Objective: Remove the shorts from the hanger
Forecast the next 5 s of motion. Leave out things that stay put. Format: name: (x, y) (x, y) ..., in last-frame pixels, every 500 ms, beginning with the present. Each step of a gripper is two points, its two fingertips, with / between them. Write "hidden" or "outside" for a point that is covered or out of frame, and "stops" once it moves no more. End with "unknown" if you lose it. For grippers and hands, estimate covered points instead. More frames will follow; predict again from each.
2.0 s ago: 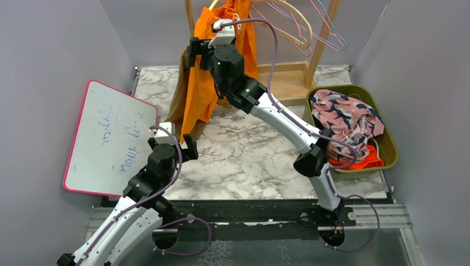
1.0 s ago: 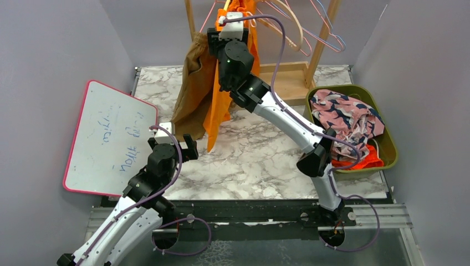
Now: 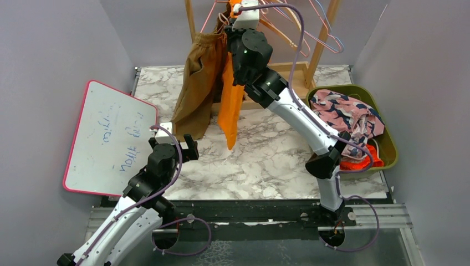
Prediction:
orange shorts: (236, 66) (239, 68) (249, 102) (254, 135) (243, 132) (236, 132) stops
yellow hanger: (241, 9) (239, 13) (247, 52) (250, 128) (230, 146) (224, 151) stops
robot's left gripper: (173, 143)/(196, 142) (173, 143)/(196, 142) (173, 143)/(196, 142) (174, 143)/(196, 142) (189, 138)/(208, 145) (196, 137)/(210, 141) (207, 137)/(212, 138) stops
robot's right gripper: (235, 24)/(238, 23) (238, 30)/(241, 29) (250, 65)/(252, 65) (262, 146)/(264, 145) (244, 171)/(244, 170) (241, 175)/(241, 174) (241, 174)/(241, 173) (241, 175)/(241, 174) (240, 174)/(241, 166) (233, 159)/(237, 150) (234, 156)/(234, 156)

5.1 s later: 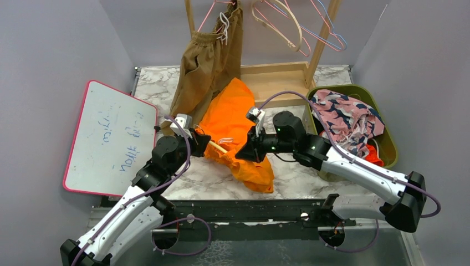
orange shorts: (234, 134) (228, 142) (220, 150) (218, 153) (216, 155) (214, 156) (210, 157) (217, 155) (221, 153) stops
yellow hanger: (222, 152) (217, 152) (213, 156) (209, 158) (206, 158) (205, 159) (202, 159) (211, 144) (217, 137) (219, 144) (221, 152)
robot's left gripper: (209, 135)/(209, 135) (196, 134)/(196, 134) (193, 140)/(193, 140) (189, 144)/(189, 144) (181, 145)/(181, 145) (178, 145)/(178, 145) (174, 149)/(174, 149) (180, 136)/(180, 136) (188, 130)/(188, 130) (194, 133)/(194, 133) (209, 138)/(209, 138)
robot's right gripper: (237, 155)/(237, 155) (253, 159)/(253, 159) (252, 157)/(252, 157) (254, 151)/(254, 150) (251, 155)/(251, 154) (249, 162)/(249, 161) (242, 165)/(243, 165) (265, 154)/(266, 154) (259, 156)/(261, 155) (261, 157)/(275, 147) (247, 164)/(255, 151)

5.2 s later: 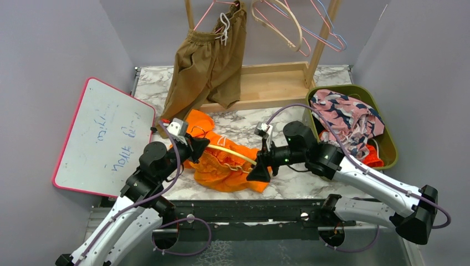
orange shorts: (222, 157) (222, 157) (222, 157) (224, 157) (228, 156) (230, 155) (230, 155) (230, 155) (230, 155) (232, 154) (234, 153)
yellow hanger: (222, 155) (223, 159) (224, 160) (231, 159) (239, 157) (242, 156) (242, 156) (242, 156) (244, 156) (250, 153) (258, 146)
robot's left gripper: (209, 139)/(209, 139) (210, 141)/(210, 141) (210, 140)/(210, 140) (208, 138)/(212, 141) (192, 137)/(211, 143) (209, 143)/(224, 147) (215, 139)/(215, 139) (215, 140)/(225, 144) (218, 141)/(218, 141) (203, 138)/(203, 138) (213, 144)/(213, 144)
robot's right gripper: (247, 178)/(251, 167) (251, 187)/(250, 186) (245, 193)/(245, 190) (247, 191)/(247, 190) (258, 192)/(258, 191) (255, 191)/(256, 190) (257, 192)/(257, 191) (257, 192)/(257, 191) (257, 192)/(257, 192) (273, 192)/(273, 191) (279, 191)/(278, 190)

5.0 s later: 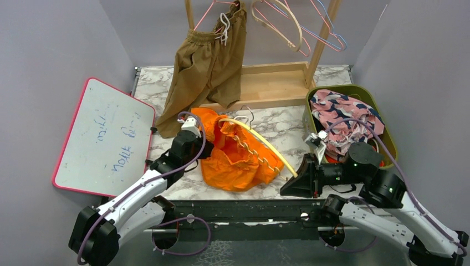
yellow hanger: (257, 147) (271, 128) (284, 109) (277, 82) (268, 55) (259, 28) (258, 18) (262, 16) (266, 16) (273, 17) (276, 20)
robot's left gripper: (213, 144)/(213, 144) (212, 143)/(212, 143) (215, 147)/(215, 147) (221, 149)/(221, 149) (219, 152)/(219, 152) stops
robot's right gripper: (280, 190)/(280, 189) (270, 193)/(269, 192) (288, 162)/(288, 161) (243, 99)/(245, 98) (259, 64)/(259, 64) (259, 54)/(259, 55) (261, 41)/(261, 41) (268, 34)/(269, 34) (271, 36)/(272, 41) (285, 56)/(295, 56) (284, 55)/(297, 54)

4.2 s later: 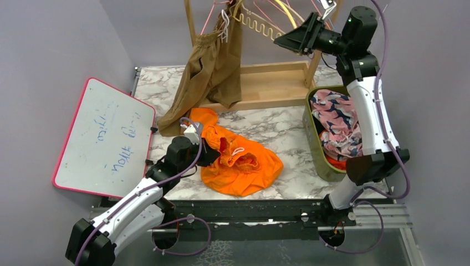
orange shorts: (235, 157) (235, 157) (235, 157) (235, 157) (235, 157) (233, 156) (231, 153) (265, 132) (317, 104) (363, 80) (363, 98)
yellow hanger: (271, 16) (275, 19) (278, 21) (283, 21) stops
robot's left gripper: (220, 153)/(220, 153) (221, 153)/(221, 153) (221, 153)/(221, 153) (221, 153)/(221, 153) (221, 150)/(221, 150) (217, 152)/(218, 152) (211, 153)/(216, 154) (192, 147)/(210, 145) stops
robot's right gripper: (275, 41)/(279, 44) (285, 53)/(297, 52) (288, 62)/(303, 59) (283, 123)/(292, 117) (239, 168)/(251, 154) (226, 168)/(234, 147) (225, 169)/(230, 158) (246, 143)/(246, 142) (321, 95)/(322, 95) (365, 74)/(367, 74) (358, 90)/(359, 90)

